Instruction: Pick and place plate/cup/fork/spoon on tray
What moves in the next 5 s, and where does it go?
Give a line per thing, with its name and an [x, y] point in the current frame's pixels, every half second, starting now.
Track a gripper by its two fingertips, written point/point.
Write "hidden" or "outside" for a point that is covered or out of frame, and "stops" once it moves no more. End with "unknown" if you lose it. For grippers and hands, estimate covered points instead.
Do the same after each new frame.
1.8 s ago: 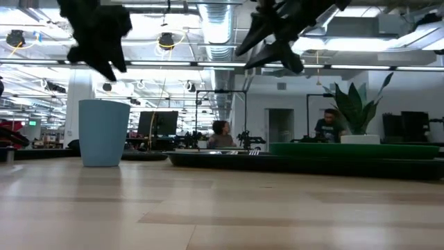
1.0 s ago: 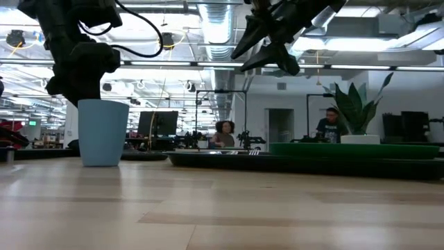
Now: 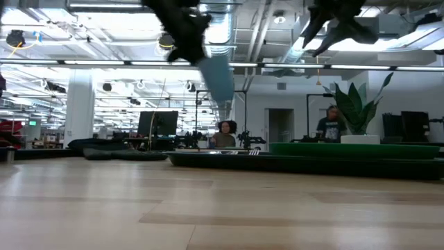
light blue cup: [217, 78] [251, 119] [242, 135] [240, 139] [239, 140] [239, 140] [240, 139] [277, 116] [346, 118] [369, 133] [374, 142]
robot's left gripper: [207, 69]/[207, 69] [245, 107]/[245, 107] [237, 126]/[237, 126] [232, 128]/[235, 127] [220, 112]/[229, 108] [205, 66]/[213, 60] [195, 43]/[203, 36] [194, 42]/[201, 35] [198, 39]/[204, 31] [200, 38]/[206, 30] [201, 37]/[208, 29]
robot's right gripper: [301, 48]/[312, 57] [304, 62]/[318, 69] [304, 68]/[318, 75] [294, 67]/[308, 75] [273, 72]/[288, 81] [245, 113]/[258, 122] [248, 125]/[252, 127] [281, 108]/[282, 108] [356, 103]/[356, 103] [386, 118]/[387, 118] [390, 126]/[395, 126]

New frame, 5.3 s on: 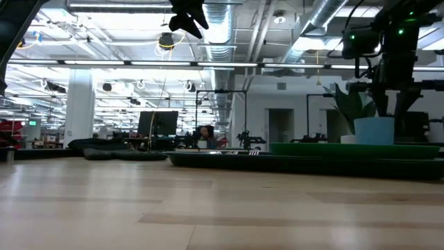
robot's left gripper: [202, 37]/[207, 29] outside outside [124, 39]/[121, 23] [124, 76]/[123, 60] [124, 51]/[118, 31] [122, 70]/[121, 55] stops
robot's right gripper: [383, 124]/[396, 125] [350, 60]/[361, 66] outside [349, 17]/[342, 35] [341, 53]/[339, 66] [342, 56]/[339, 69] [343, 58]/[339, 68] [344, 71]/[341, 82] stops

